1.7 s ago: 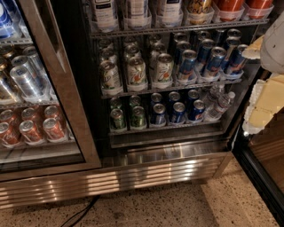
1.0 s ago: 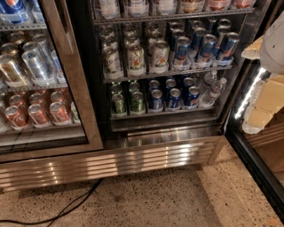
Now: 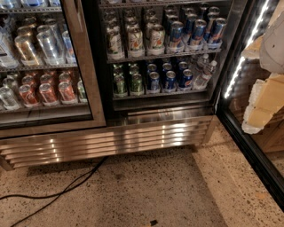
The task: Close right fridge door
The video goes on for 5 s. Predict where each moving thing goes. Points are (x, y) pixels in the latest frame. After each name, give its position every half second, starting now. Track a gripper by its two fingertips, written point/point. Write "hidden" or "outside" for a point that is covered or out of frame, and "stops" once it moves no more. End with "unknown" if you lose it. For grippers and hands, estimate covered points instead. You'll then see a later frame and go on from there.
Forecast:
steel-framed glass fridge door: (257, 95) (256, 89) (254, 82) (219, 66) (166, 57) (121, 55) (110, 58) (106, 63) (102, 69) (100, 74) (98, 78)

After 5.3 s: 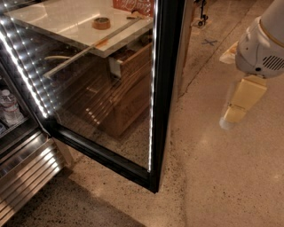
robot gripper: (224, 127)/(221, 59) (190, 121)/(189, 61) (180, 118)/(183, 67) (177, 112)/(180, 78) (177, 105)/(179, 89) (180, 101)/(180, 93) (185, 97)/(185, 92) (195, 96)/(194, 92) (212, 99)/(210, 95) (209, 94)/(207, 90) (205, 89)/(204, 86)

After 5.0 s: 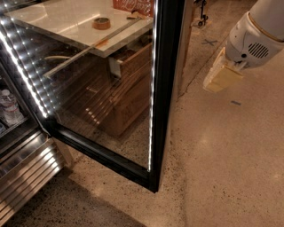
steel-framed glass fridge door: (98, 78) (125, 80) (153, 81) (162, 83) (171, 84) (181, 82) (190, 72) (204, 76) (205, 78) (202, 82) (201, 84)
robot gripper: (205, 89)/(204, 86) (205, 84)/(204, 80) (205, 78)/(204, 75) (200, 83)/(198, 80) (195, 88)/(193, 85) (190, 91)/(189, 88) (188, 91)/(186, 88) stops

